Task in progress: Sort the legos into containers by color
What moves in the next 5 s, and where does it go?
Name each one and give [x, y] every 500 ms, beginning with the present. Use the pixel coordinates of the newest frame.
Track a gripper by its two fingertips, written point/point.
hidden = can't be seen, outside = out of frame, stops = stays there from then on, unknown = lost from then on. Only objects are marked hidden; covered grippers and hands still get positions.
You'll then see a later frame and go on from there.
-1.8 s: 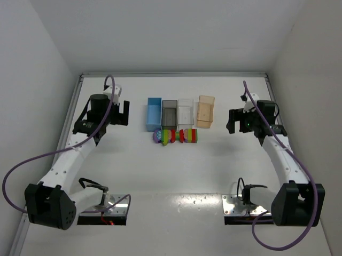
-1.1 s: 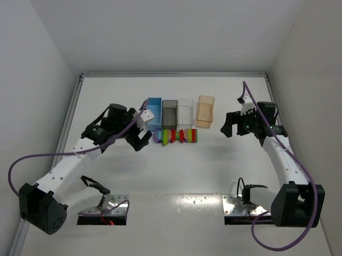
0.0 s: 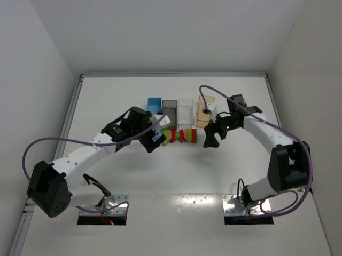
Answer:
purple lego brick: [185, 135] [185, 135] [185, 135] [186, 135] [187, 135] [189, 136] [193, 142] [189, 144] [187, 146] [190, 151] [189, 149]
lime lego brick: [190, 135] [190, 135] [189, 135] [190, 135] [191, 135] [194, 136] [198, 142] [193, 143] [191, 145] [194, 149] [192, 149]
red lego brick: [193, 135] hidden hidden hidden [196, 135] hidden hidden hidden [194, 144] [197, 148] hidden
green lego brick: [196, 135] hidden hidden hidden hidden hidden hidden hidden [197, 144] [200, 148] hidden
robot's left gripper: [150, 129]/[159, 145] [128, 110]/[143, 120] [128, 109]/[143, 119] [129, 111]/[144, 120] [130, 111]/[145, 121] [131, 113]/[146, 122] [132, 114]/[146, 123] [135, 121]/[149, 131] [134, 122]/[148, 132] [134, 124]/[148, 133] [134, 124]/[148, 135]
robot's right gripper: [204, 146]/[209, 134] [196, 150]/[197, 133] [194, 148]/[195, 132] [192, 145]/[194, 128] [193, 144]/[191, 127] [195, 146]/[190, 129] [199, 152]/[196, 138] [185, 143]/[191, 132] [183, 146]/[195, 138] [183, 146]/[194, 133] [201, 161]/[197, 143]

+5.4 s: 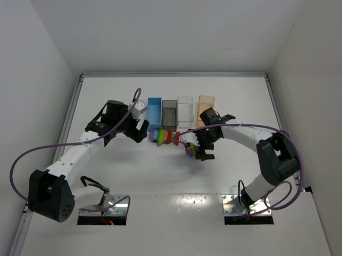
purple lego brick: [189, 150] [188, 149] [188, 148] [185, 143] [176, 130] [169, 128] [166, 128] [163, 127] [162, 126] [157, 124] [152, 121]
lime lego brick: [192, 149] [192, 148] [191, 147] [188, 142] [180, 130] [174, 129] [170, 129] [167, 128] [166, 127] [161, 125] [156, 121]
robot's left gripper: [134, 124]/[147, 135] [134, 125]/[147, 136] [134, 125]/[147, 136] [141, 135]/[153, 143] [154, 132]/[162, 138] [158, 127]/[165, 131] [160, 128]/[166, 129] [161, 128]/[165, 129] [162, 128]/[165, 128] [153, 125]/[156, 125] [148, 121]/[152, 120]
robot's right gripper: [201, 160]/[196, 143] [200, 157]/[195, 140] [199, 159]/[194, 142] [195, 151]/[194, 140] [181, 135]/[184, 123] [174, 139]/[176, 126] [171, 139]/[173, 126] [170, 137]/[172, 124] [169, 137]/[172, 124] [173, 135]/[177, 122] [185, 139]/[189, 127]

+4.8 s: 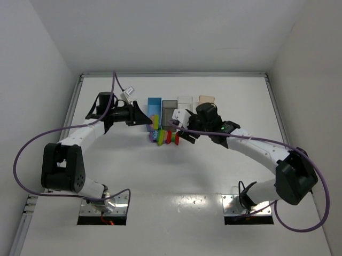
purple lego brick: [152, 122] [151, 121] [150, 122] [151, 124] [155, 127] [158, 128] [159, 128] [159, 128] [159, 128] [153, 118] [151, 108]
lime lego brick: [156, 122] [156, 121] [154, 122] [155, 125] [159, 128] [162, 129] [162, 130] [162, 130] [163, 131] [167, 134] [182, 125]
robot's left gripper: [149, 122]/[152, 121] [149, 120]/[152, 121] [147, 120]/[151, 121] [146, 123]/[150, 124] [153, 127]/[155, 129] [157, 127]/[157, 129] [157, 128]/[158, 130] [157, 128]/[158, 130] [157, 128]/[158, 130] [152, 118]/[154, 120] [147, 107]/[152, 108]
robot's right gripper: [181, 135]/[185, 123] [190, 154]/[194, 142] [195, 161]/[200, 151] [193, 163]/[200, 150] [171, 141]/[173, 130] [167, 137]/[167, 130] [164, 133]/[164, 126] [162, 131]/[162, 127] [162, 131]/[162, 129] [168, 135]/[168, 132] [181, 127]/[184, 124]

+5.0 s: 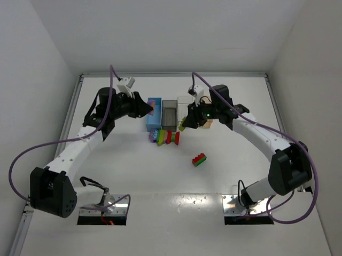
purple lego brick: [151, 107] [178, 99] [183, 104] [184, 107] [185, 115] stops
lime lego brick: [183, 124] [198, 112] [204, 110] [207, 112] [204, 116] stops
robot's left gripper: [148, 107]/[153, 108] [175, 98]/[180, 99] [179, 103]/[184, 104] [182, 106]/[187, 107] [181, 105]/[191, 108] [164, 90]/[176, 96] [138, 102]/[151, 106] [131, 105]/[145, 109] stops
robot's right gripper: [183, 124]/[187, 121] [198, 110]/[203, 108] [204, 108]/[209, 107] [206, 111]/[211, 110] [202, 112]/[213, 109] [204, 129]/[213, 120] [202, 158]/[213, 148] [197, 162]/[210, 152] [192, 161]/[206, 151] [191, 162]/[205, 152] [192, 162]/[203, 155]

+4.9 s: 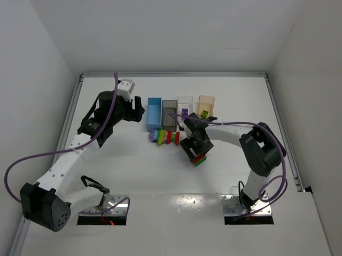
red lego brick: [198, 158] [197, 157] [185, 135] [183, 133] [182, 132] [181, 133] [181, 135] stops
green lego brick: [200, 162] [199, 161] [187, 139] [184, 137] [183, 136] [181, 137] [181, 139] [180, 141] stops
robot's left gripper: [130, 105]/[144, 109] [132, 110]/[145, 115] [141, 124]/[150, 135] [156, 135]/[158, 146] [176, 143]/[176, 156] [179, 153]/[177, 162] [182, 150]/[180, 158] [183, 141]/[183, 148] [183, 140]/[182, 147] stops
robot's right gripper: [192, 162]/[203, 154] [191, 161]/[201, 155] [178, 136]/[189, 132] [176, 135]/[187, 132] [174, 132]/[186, 131] [174, 135]/[186, 134] [173, 136]/[185, 135] [172, 139]/[184, 138] stops

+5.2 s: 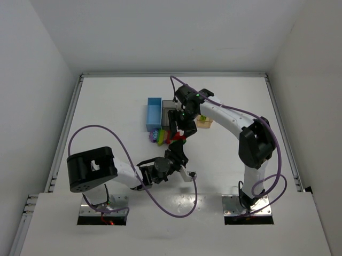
red lego brick: [178, 137] [179, 139] [180, 137] [183, 125] [186, 108] [182, 103] [174, 111] [170, 117] [169, 119] stops
green lego brick: [178, 141] [180, 144] [183, 157] [182, 149] [183, 130] [136, 105] [143, 108] [150, 111] [150, 110] [148, 108] [150, 110]
robot's left gripper: [182, 140]/[181, 144] [183, 142]/[182, 146] [186, 155]/[185, 159] [185, 154]/[185, 159] [174, 115]/[179, 120] [135, 103]/[141, 105] [149, 113]/[152, 114] [150, 109]/[154, 110] [150, 108]/[154, 108] [150, 105]/[155, 105] [150, 108]/[155, 108]
robot's right gripper: [171, 139]/[183, 138] [172, 140]/[184, 140] [172, 138]/[184, 139] [175, 126]/[187, 126] [180, 103]/[193, 103] [177, 100]/[188, 98] [167, 118]/[172, 112] [168, 116]/[171, 108] [167, 116]/[173, 104] [170, 100]/[180, 89] [179, 104]/[192, 95]

